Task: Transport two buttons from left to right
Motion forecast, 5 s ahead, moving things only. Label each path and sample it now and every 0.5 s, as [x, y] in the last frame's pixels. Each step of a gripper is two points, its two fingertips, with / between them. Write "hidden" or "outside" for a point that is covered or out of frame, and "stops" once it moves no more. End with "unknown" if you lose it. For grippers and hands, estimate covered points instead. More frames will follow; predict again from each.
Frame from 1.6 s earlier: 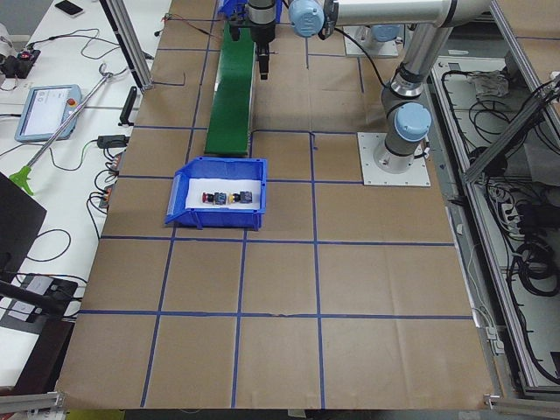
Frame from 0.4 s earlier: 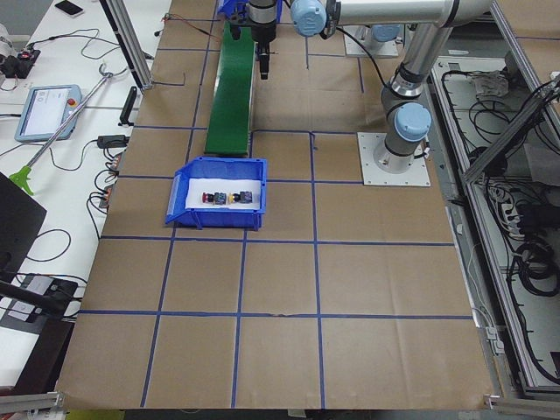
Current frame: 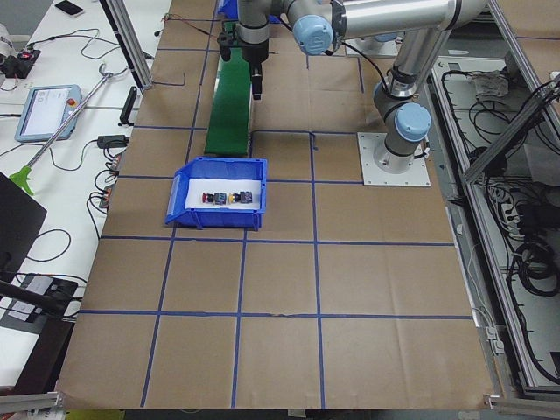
yellow push button: [241, 198] [241, 198] [241, 198] [241, 198] [241, 198] [241, 198] [241, 198] [241, 198] [240, 196] [236, 184] [226, 153]
robot's left gripper: [258, 96]/[256, 77] [258, 136]/[258, 114] [254, 173]/[256, 149] [247, 189]/[249, 166] [246, 204]/[248, 181] [244, 209]/[246, 188] [240, 209]/[243, 188] [240, 207]/[242, 191] [239, 203]/[240, 194] [235, 190]/[237, 181] [228, 163]/[230, 153]

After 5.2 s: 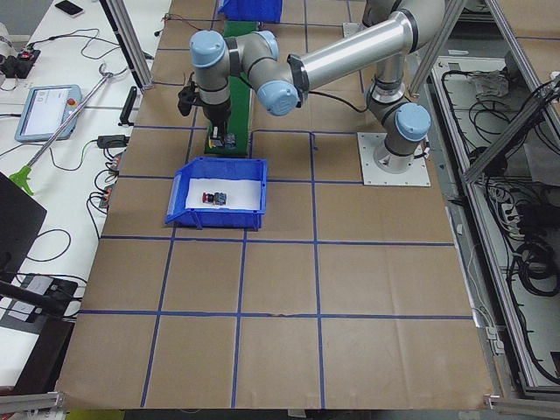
yellow push button: [222, 141] [223, 107] [226, 111] [228, 116] [228, 114] [229, 110] [230, 105] hidden hidden hidden hidden
robot's left gripper: [223, 148]/[225, 139] [223, 112]/[224, 104] [226, 114]/[227, 107] [230, 123]/[231, 116] [223, 120]/[226, 106] [217, 104]/[221, 87] [208, 101]/[213, 83] [203, 131]/[208, 111] [205, 170]/[212, 147] [205, 186]/[211, 164] [208, 199]/[214, 177]

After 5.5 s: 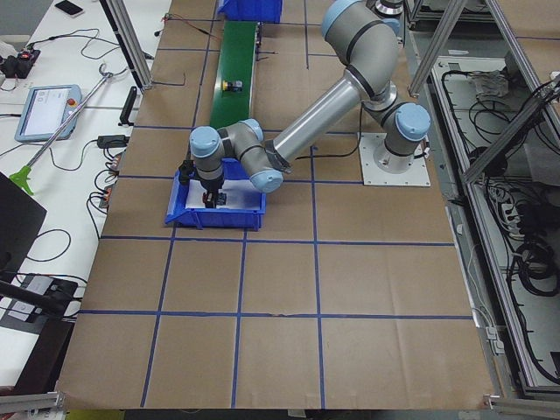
yellow push button: [232, 86] [232, 82] [233, 78] [233, 75] [234, 71] [234, 67] hidden hidden hidden hidden hidden
red push button: [214, 199] [212, 196] [210, 193] [211, 179] [215, 151] [219, 123] [223, 120] [227, 121] [231, 123] [231, 120] [232, 116]
robot's left gripper: [214, 209]/[219, 188] [214, 211]/[217, 192] [211, 204]/[213, 194] [209, 192]/[211, 182] [212, 172]/[214, 161] [216, 132]/[219, 123] [227, 119]/[229, 111] [231, 130]/[232, 122] [226, 130]/[229, 117] [224, 109]/[227, 92] [248, 89]/[251, 71]

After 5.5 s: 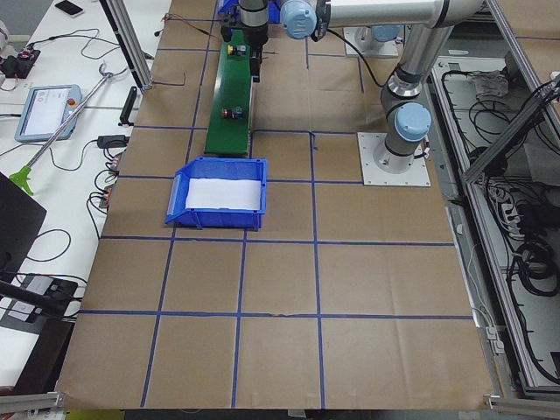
yellow push button: [236, 50] [237, 46] [237, 43] [238, 39] [238, 36] hidden hidden hidden hidden hidden hidden
red push button: [232, 113] [232, 108] [232, 104] [233, 99] [233, 95] [234, 91] [235, 87] [235, 84] [235, 81] [236, 77] [236, 73]
robot's right gripper: [263, 1]/outside [248, 14]/[250, 2] [239, 30]/[241, 19] [238, 43]/[240, 32] [240, 43]/[242, 34] [243, 22]/[245, 17] outside outside [262, 1]/outside [267, 7]/[267, 2] [268, 9]/[269, 0]

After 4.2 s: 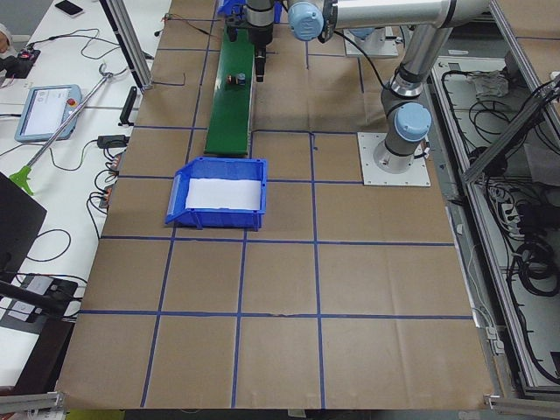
red push button: [235, 80] [236, 76] [236, 72] [237, 68] [237, 64] [238, 61] [238, 57] [238, 54] [239, 52] [239, 48] [240, 44]
robot's right gripper: [264, 3]/outside [268, 8]/[268, 3] [267, 8]/outside outside outside outside [240, 2]/outside [238, 9]/outside [239, 19]/[238, 7] [238, 35]/[238, 23] [239, 46]/[240, 35]

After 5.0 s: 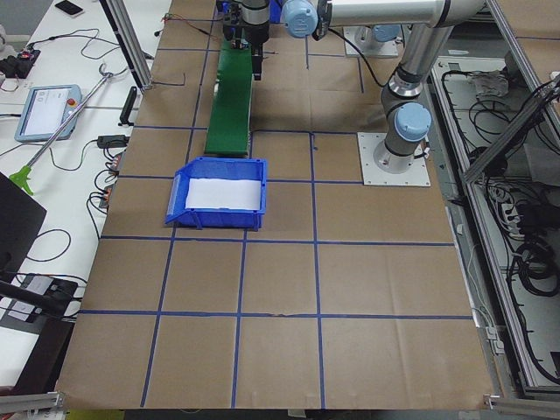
robot's right gripper: [239, 47]/[240, 35] [243, 50]/[244, 40] [244, 37]/[245, 31] outside outside outside [250, 4]/outside [249, 7]/[249, 3] [246, 5]/outside outside outside

